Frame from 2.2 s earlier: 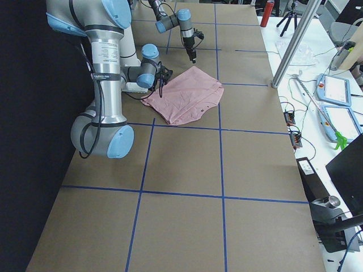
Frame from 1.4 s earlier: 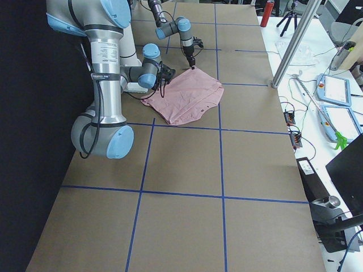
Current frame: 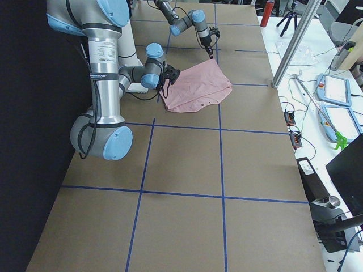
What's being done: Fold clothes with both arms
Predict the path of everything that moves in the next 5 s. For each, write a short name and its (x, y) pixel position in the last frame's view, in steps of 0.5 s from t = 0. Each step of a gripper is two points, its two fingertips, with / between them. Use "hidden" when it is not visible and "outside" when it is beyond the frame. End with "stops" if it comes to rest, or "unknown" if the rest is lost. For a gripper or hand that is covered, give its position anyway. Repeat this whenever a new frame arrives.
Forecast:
pink shirt: (198, 88) (203, 85) (209, 82) stops
robot's left gripper: (212, 60)/(212, 60) (237, 62)/(237, 62) (240, 59)/(241, 60) (233, 55)/(234, 57) (232, 55)/(234, 57) stops
robot's right gripper: (171, 79)/(163, 90) (174, 81)/(167, 92) (177, 80)/(170, 91) (177, 82)/(170, 92) (179, 84)/(173, 91) (179, 86)/(174, 93) stops

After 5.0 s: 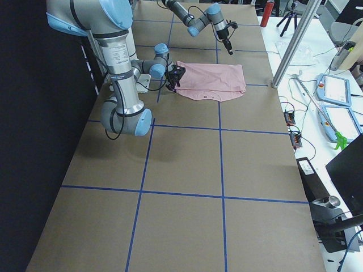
robot's left gripper: (230, 54)/(231, 55) (230, 54)/(231, 55) (230, 54)/(231, 55) (229, 53)/(230, 54) (228, 52)/(230, 53) (228, 52)/(229, 53) (221, 53)/(223, 54) (203, 54)/(205, 54) (189, 55)/(192, 56) (187, 56)/(190, 57) (180, 59)/(182, 62)

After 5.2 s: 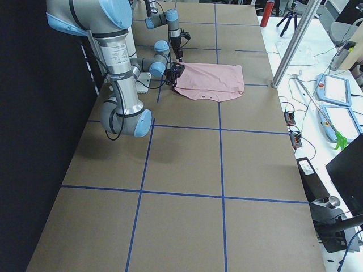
pink shirt: (209, 81) (209, 81) (208, 81) (207, 80) (207, 80) (208, 80) (208, 80) (210, 80) (215, 80) stops
robot's left gripper: (178, 60)/(181, 63) (177, 61)/(179, 63) (177, 63)/(177, 63) (175, 59)/(175, 60) (174, 53)/(174, 53) (176, 46)/(176, 46) (190, 48)/(190, 48) (211, 49)/(211, 49) (228, 56)/(228, 56) (235, 50)/(237, 54) (236, 29)/(236, 34)
robot's right gripper: (174, 87)/(174, 87) (175, 86)/(175, 86) (175, 86)/(175, 86) (175, 85)/(175, 85) (173, 84)/(173, 84) (177, 79)/(177, 79) (201, 75)/(201, 75) (220, 77)/(220, 77) (235, 84)/(235, 84) (244, 86)/(240, 93) (248, 99)/(245, 111)

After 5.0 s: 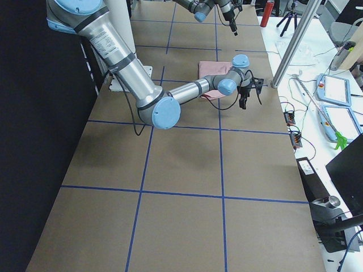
robot's left gripper: (236, 31)/(236, 36) (232, 7)/(229, 12) outside outside outside outside outside outside outside outside outside
robot's right gripper: (248, 98)/(244, 109) (248, 132)/(249, 147) (233, 161)/(235, 179) (212, 179)/(215, 198) (202, 173)/(205, 193) (190, 171)/(194, 191) stops

